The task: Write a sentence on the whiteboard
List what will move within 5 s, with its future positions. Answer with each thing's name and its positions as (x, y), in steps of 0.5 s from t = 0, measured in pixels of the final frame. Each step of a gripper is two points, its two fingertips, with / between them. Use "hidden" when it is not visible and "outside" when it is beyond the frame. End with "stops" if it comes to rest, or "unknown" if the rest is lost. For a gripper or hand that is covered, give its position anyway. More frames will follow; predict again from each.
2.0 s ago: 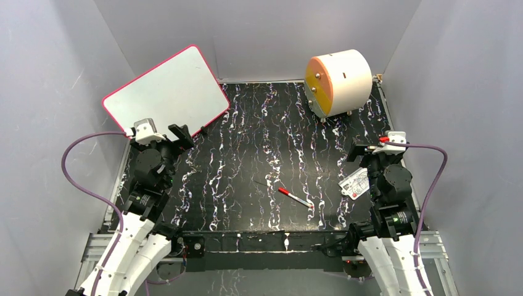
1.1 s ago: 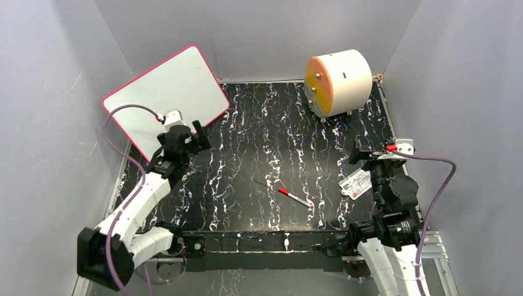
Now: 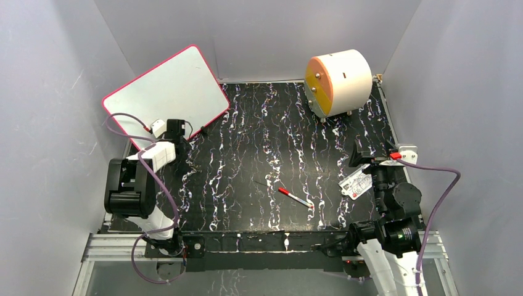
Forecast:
pink-framed whiteboard: (168, 103) (168, 102) (182, 101) (208, 107) (234, 118) (253, 125) (262, 128) stops
robot's left gripper: (172, 158)/(181, 149) (175, 154)/(177, 153) (185, 153)/(187, 151) (205, 160)/(208, 158) (224, 169)/(226, 168) (239, 176)/(242, 175) (245, 180)/(248, 179) (247, 182)/(253, 179) (238, 187)/(257, 181) (229, 171)/(252, 171) (225, 140)/(250, 148)
robot's right gripper: (356, 139)/(385, 139) (356, 139)/(385, 139) (355, 139)/(384, 139) (354, 139)/(383, 139) (354, 139)/(383, 139) (354, 139)/(383, 139) (354, 139)/(383, 139) (352, 139)/(381, 139) (346, 139)/(373, 138) (329, 149)/(353, 149) (311, 169)/(331, 171)

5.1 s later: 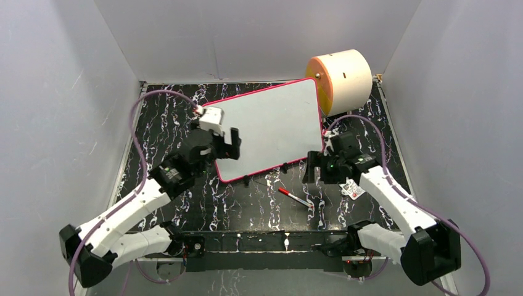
white marker pen: (298, 200) (298, 200) (297, 201) (292, 202) (288, 202) (279, 185) (267, 172) (264, 173) (263, 173) (263, 169) (262, 159)
red marker cap: (284, 191) (284, 191) (282, 191) hidden hidden (269, 168) (258, 158) (253, 159) (251, 158) (247, 156) (244, 148)
robot's left gripper: (216, 133)/(241, 138) (206, 130)/(230, 135) (209, 132)/(232, 137) (209, 132)/(232, 136) (218, 137)/(238, 138) (235, 149)/(250, 146) (248, 157)/(256, 152) (255, 155)/(258, 152) (254, 153)/(255, 152) (247, 151)/(248, 150) (244, 144)/(245, 142)
robot's right gripper: (303, 181)/(324, 182) (292, 199)/(313, 196) (290, 207)/(303, 202) (288, 208)/(290, 207) (289, 200)/(289, 200) (277, 182)/(277, 182) (266, 172)/(266, 172) (260, 171)/(260, 171) (259, 171)/(260, 170) (257, 166)/(267, 159) (259, 161)/(269, 157)

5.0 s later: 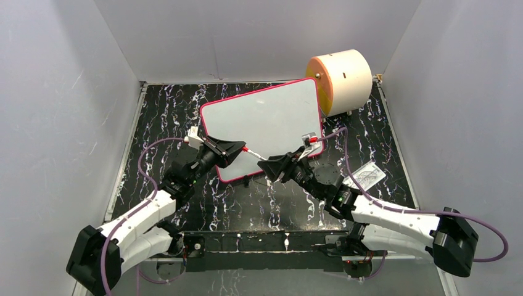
white marker pen: (261, 159) (263, 157) (264, 157) (264, 157) (263, 157) (262, 158) (261, 162) (270, 169) (283, 164) (292, 159) (301, 155)
red marker cap: (244, 148) (245, 148) (246, 148) (246, 147) (245, 147) (244, 148) (244, 150) (238, 153) (251, 177) (257, 190) (254, 196)
robot's left gripper: (244, 144)/(245, 142) (247, 144)/(247, 142) (248, 143)/(248, 141) (248, 143)/(248, 141) (247, 143)/(247, 141) (245, 142)/(245, 140) (247, 147)/(247, 146) (237, 147)/(237, 145) (253, 173)/(254, 173) (262, 187)/(264, 188) (253, 192)/(255, 193)
robot's right gripper: (259, 161)/(269, 156) (262, 150)/(269, 148) (257, 156)/(263, 155) (258, 155)/(261, 154) (258, 154)/(260, 154) (258, 156)/(259, 155) (262, 165)/(263, 164) (272, 173)/(274, 172) (285, 166)/(287, 166) (293, 162)/(295, 161) (302, 158)/(304, 158)

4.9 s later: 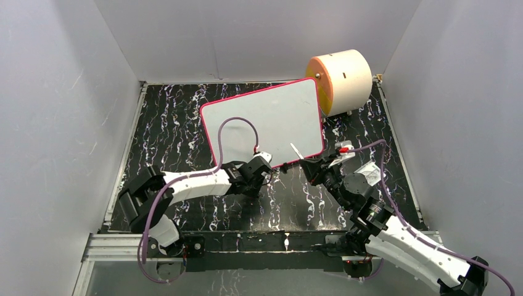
white marker pen: (300, 155) (306, 153) (307, 154) (310, 153) (318, 143) (318, 137) (308, 136) (300, 138) (295, 139) (292, 141) (291, 141)
robot's left gripper: (254, 191)/(256, 192) (253, 195)/(255, 197) (252, 195)/(256, 197) (251, 193)/(259, 197) (251, 167)/(271, 177) (228, 144)/(251, 148) (207, 124)/(228, 123) (194, 106)/(210, 104) (198, 101)/(205, 99) (207, 102)/(210, 101) (217, 105)/(218, 105)
robot's right gripper: (300, 159)/(302, 158) (306, 158)/(308, 157) (307, 158)/(309, 158) (309, 158)/(311, 157) (317, 148)/(319, 148) (318, 142)/(321, 141) (308, 139)/(311, 138) (300, 140)/(302, 139) (295, 142)/(298, 140) (292, 143)/(295, 142) (291, 142)/(293, 141)

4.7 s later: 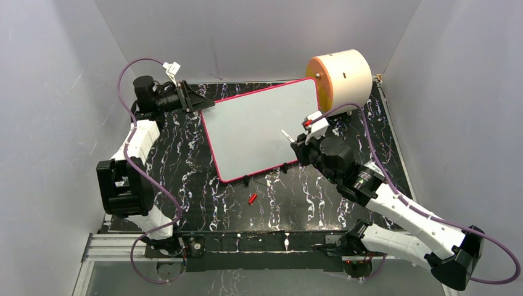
white marker pen: (292, 141) (291, 141) (283, 142) (272, 142) (264, 144) (258, 146) hidden hidden hidden hidden hidden
robot's left gripper: (213, 103)/(215, 103) (219, 107)/(220, 107) (219, 113)/(219, 113) (218, 115)/(219, 115) stops
robot's right gripper: (292, 143)/(294, 142) (290, 142)/(293, 141) (285, 140)/(287, 139) (272, 140)/(274, 138) (260, 145)/(262, 143) (253, 144)/(256, 142) (242, 144)/(245, 142) stops

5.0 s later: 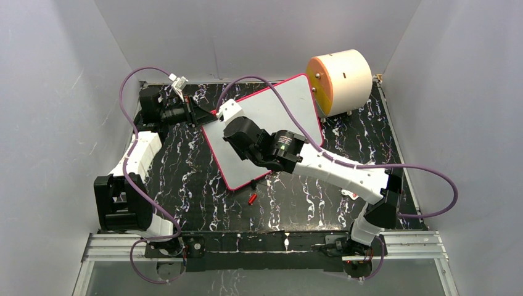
robot's right gripper: (239, 143)/(241, 141) (237, 143)/(239, 141) (228, 139)/(231, 138) (222, 140)/(224, 138) (219, 138)/(222, 136) (218, 139)/(221, 137) (219, 138)/(221, 136) (220, 144)/(222, 142) (222, 148)/(225, 146) (220, 151)/(222, 149) (222, 145)/(224, 143)

